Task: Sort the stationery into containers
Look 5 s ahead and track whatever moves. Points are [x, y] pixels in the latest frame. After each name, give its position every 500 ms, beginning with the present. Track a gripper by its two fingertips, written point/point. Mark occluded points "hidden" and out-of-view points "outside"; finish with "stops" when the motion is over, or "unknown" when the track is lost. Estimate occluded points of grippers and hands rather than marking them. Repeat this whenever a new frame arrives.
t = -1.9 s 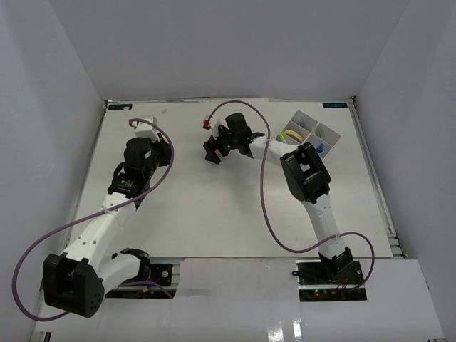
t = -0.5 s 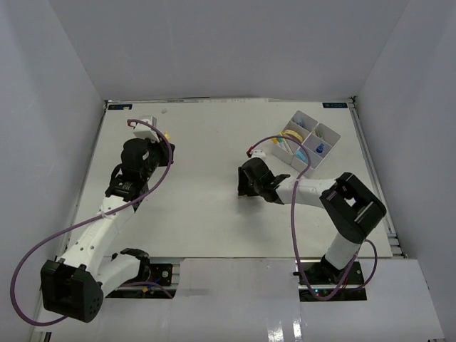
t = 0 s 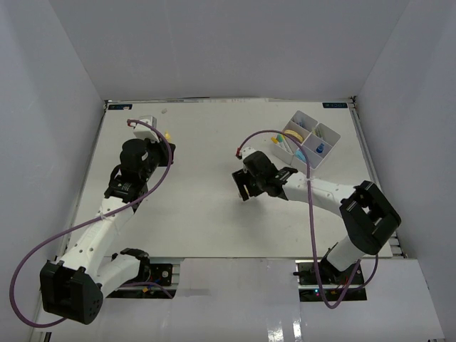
yellow highlighter body: [167, 145] [168, 146] [168, 146] [169, 146] [173, 146] [188, 153] stops
yellow highlighter cap: [242, 193] [245, 191] [246, 190] hidden hidden [233, 153] [214, 128] [200, 129] [189, 128] stops
robot's left gripper: [170, 145]/[173, 145] [171, 146]/[174, 146] [171, 146]/[174, 146] [172, 146]/[175, 146] [175, 145]/[178, 145] [191, 151]/[193, 152] [195, 152]/[197, 154] [193, 150]/[196, 151] stops
robot's right gripper: [240, 193]/[255, 185] [236, 196]/[241, 182] [241, 200]/[244, 188] [243, 196]/[245, 187] [242, 194]/[244, 189] [233, 157]/[237, 152] [209, 130]/[214, 127] [187, 124]/[193, 122] [182, 128]/[188, 125] stops

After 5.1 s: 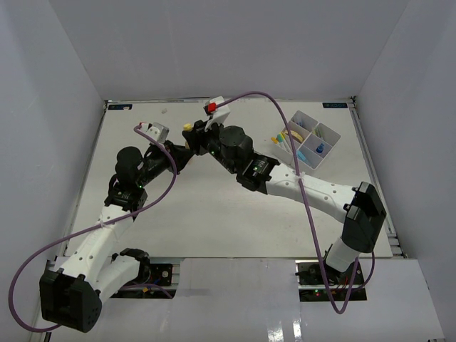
yellow highlighter body: [189, 152] [188, 152] [187, 152] [188, 152] [194, 159] [205, 170] [205, 171] [205, 171] [205, 171] [206, 173] [207, 177]
yellow highlighter cap: [188, 132] [188, 136] [187, 138] [188, 139] [195, 147] [207, 159] [207, 159] [207, 159] [207, 160] [208, 163] [208, 166]
robot's left gripper: [192, 149]/[194, 150] [190, 148]/[193, 150] [191, 151]/[193, 153] [191, 150]/[193, 151] [198, 156]/[200, 159] [209, 171]/[210, 174] [210, 170]/[210, 173] [210, 170]/[210, 173] [210, 170]/[211, 173] [210, 173]/[211, 175] [211, 174]/[211, 177]
robot's right gripper: [183, 132]/[189, 129] [183, 137]/[189, 134] [183, 142]/[191, 139] [183, 142]/[194, 137] [205, 154]/[222, 142] [217, 161]/[223, 141] [205, 162]/[206, 143] [195, 159]/[195, 148] [193, 154]/[193, 150] [193, 158]/[193, 154] [195, 161]/[195, 157]

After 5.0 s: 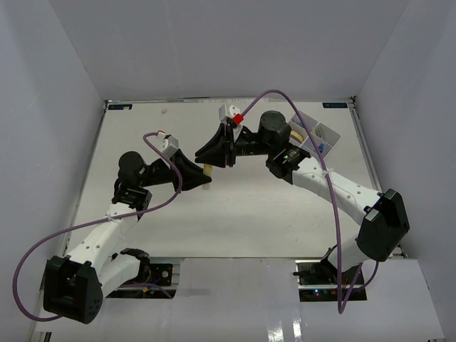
robot's left gripper: [211, 174]/[211, 177] [212, 172]/[212, 174] [212, 170]/[213, 173] [213, 166]/[214, 168] [212, 169]/[213, 172] [210, 182]/[211, 184] [210, 179]/[210, 182] [212, 178]/[212, 181] [206, 165]/[214, 182] [190, 158]/[206, 166] [186, 159]/[204, 165]
robot's right gripper: [195, 161]/[194, 157] [196, 160]/[196, 156] [196, 158]/[196, 154] [196, 157]/[196, 153] [196, 159]/[196, 154] [194, 174]/[194, 169] [196, 176]/[196, 170] [202, 176]/[203, 172] [237, 159]/[239, 156] [302, 139]/[307, 138] [307, 147]/[311, 146]

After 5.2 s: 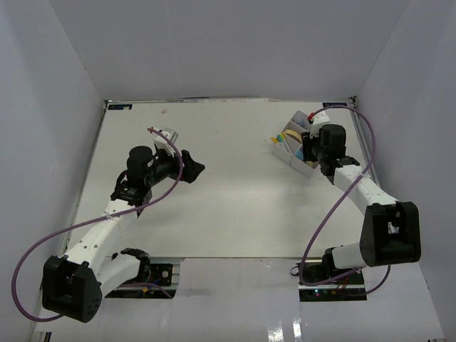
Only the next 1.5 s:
robot's left gripper: [186, 158]/[203, 165] [176, 151]/[196, 156] [120, 135]/[148, 135] [117, 160]/[144, 156]
robot's right gripper: [304, 149]/[314, 147] [309, 134]/[335, 127] [350, 157]/[384, 156] [343, 170]/[375, 170]

